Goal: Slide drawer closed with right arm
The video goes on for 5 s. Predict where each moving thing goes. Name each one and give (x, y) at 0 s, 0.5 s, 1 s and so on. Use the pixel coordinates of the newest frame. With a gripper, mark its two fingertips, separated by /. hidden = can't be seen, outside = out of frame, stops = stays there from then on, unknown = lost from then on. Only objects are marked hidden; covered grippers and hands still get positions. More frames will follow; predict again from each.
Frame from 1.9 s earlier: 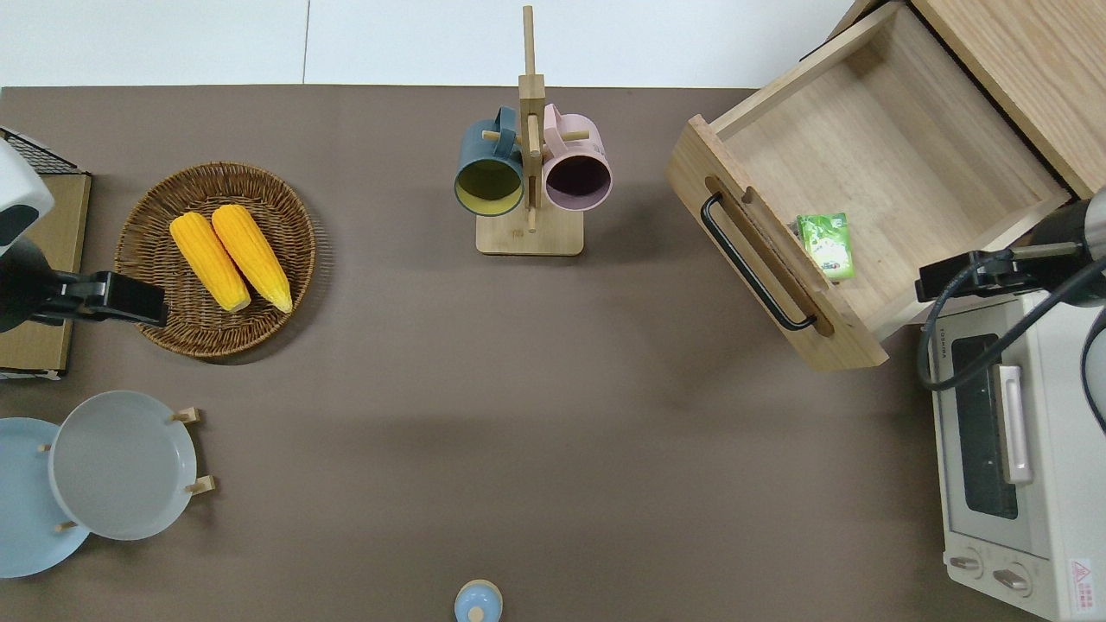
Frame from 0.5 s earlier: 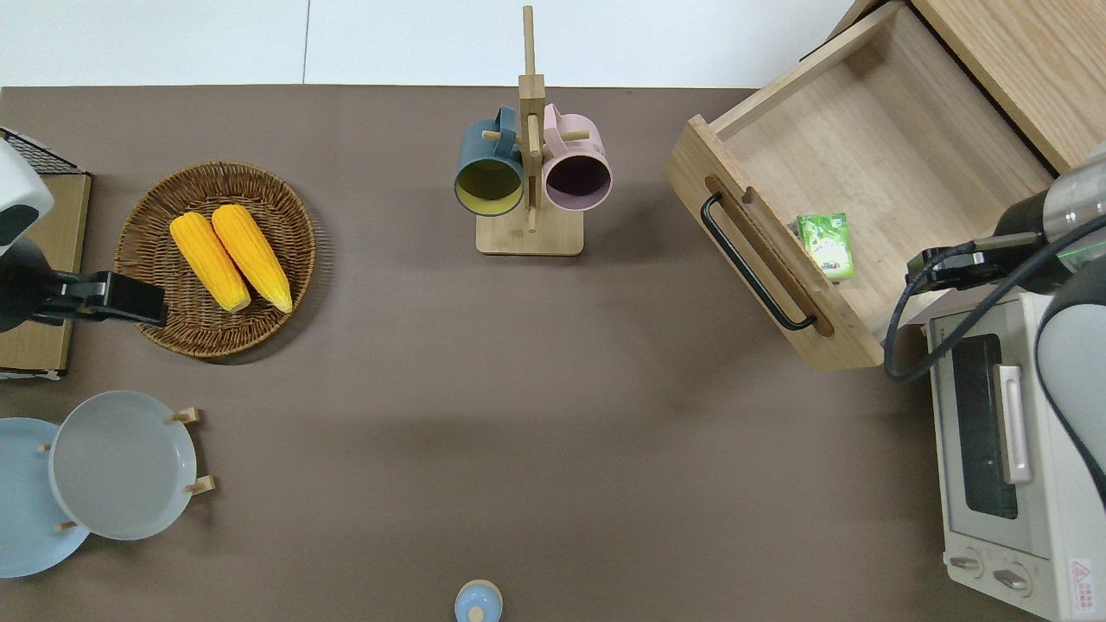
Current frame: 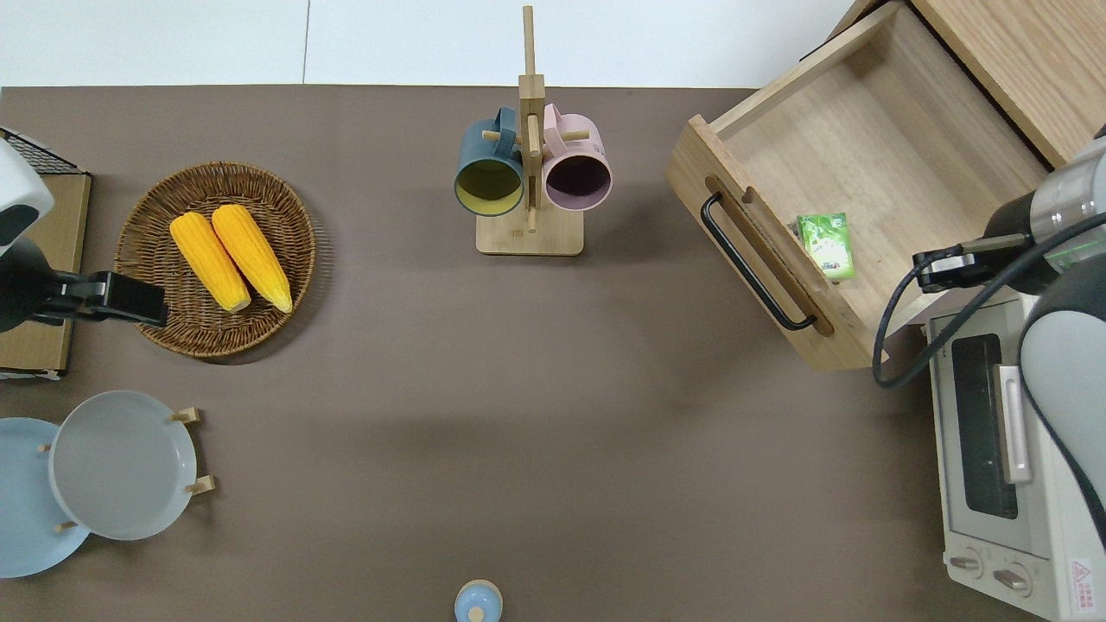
wooden drawer with black handle: (869, 183) (869, 183) (869, 183) (869, 183) (869, 183) (869, 183) (869, 183) (869, 183) (870, 182) (877, 176) (900, 160)
right gripper: (916, 263)/(919, 283) (923, 268)/(927, 289) (931, 278)/(935, 299) (844, 283)/(848, 303) (757, 288)/(761, 308) (710, 290)/(716, 307) (701, 287)/(709, 301) (723, 273)/(732, 287) (744, 257)/(753, 270) (760, 247)/(768, 260) (787, 226)/(795, 240)

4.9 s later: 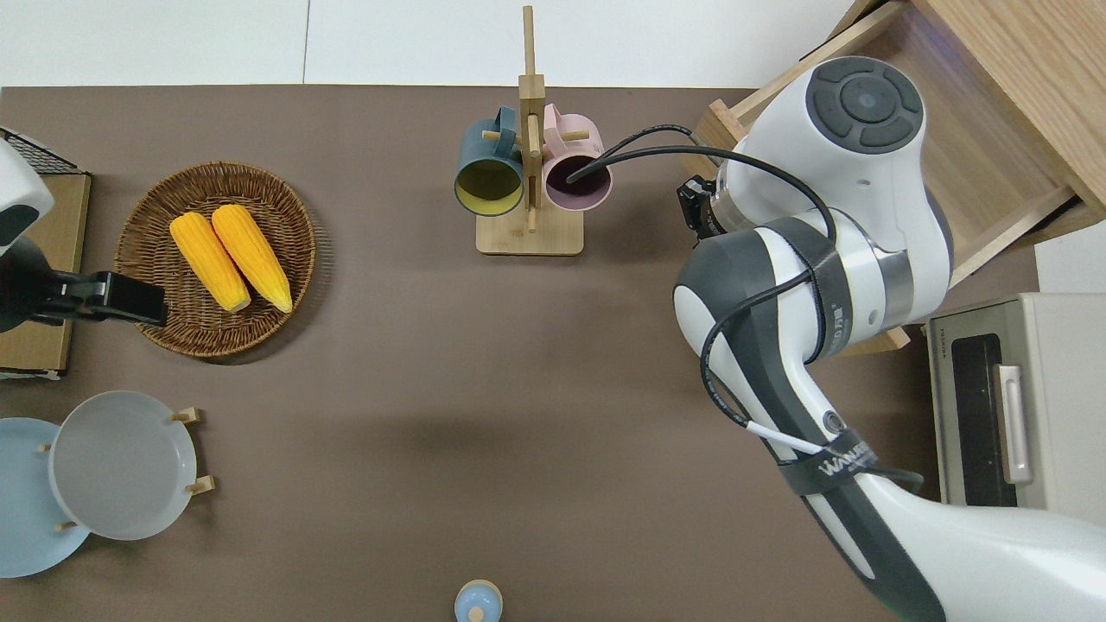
wooden drawer with black handle: (887, 169) (938, 134) (961, 118) (976, 107) (991, 97) (1002, 89) stops
right gripper: (769, 238)/(778, 252) (836, 193)/(844, 207) (866, 174)/(875, 187) (890, 158)/(899, 172) (916, 141)/(925, 155) (935, 129)/(944, 143) (939, 127)/(947, 141) (935, 130)/(944, 144) (920, 139)/(929, 152) (895, 157)/(904, 171) (913, 188)/(920, 206)

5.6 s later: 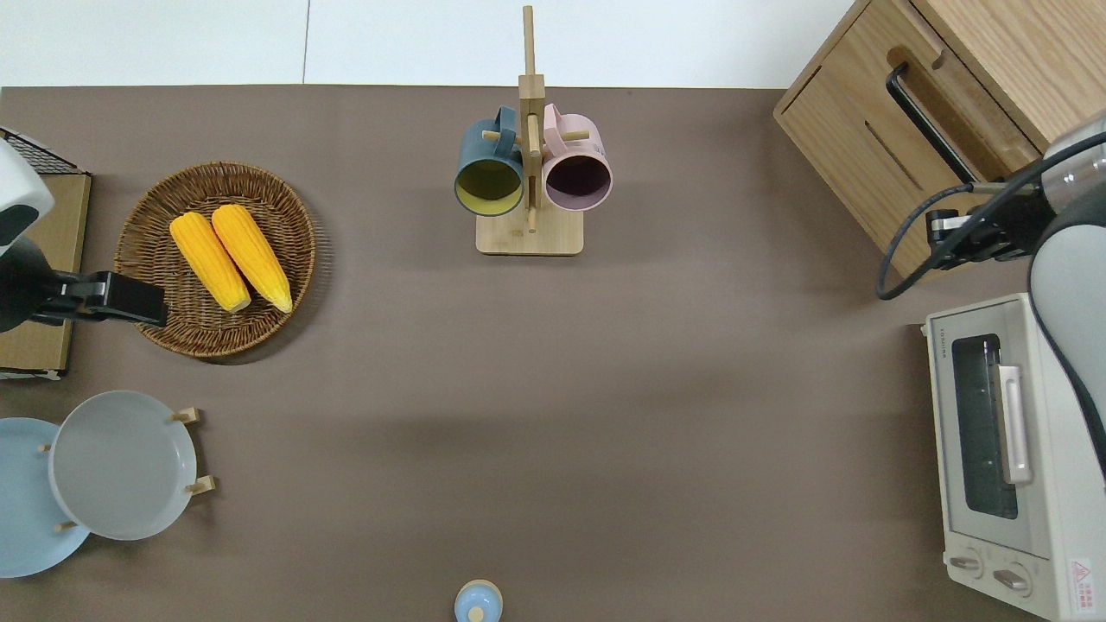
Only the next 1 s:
right gripper: (935, 226)/(940, 247) (950, 244)/(954, 265) (931, 252)/(933, 272)

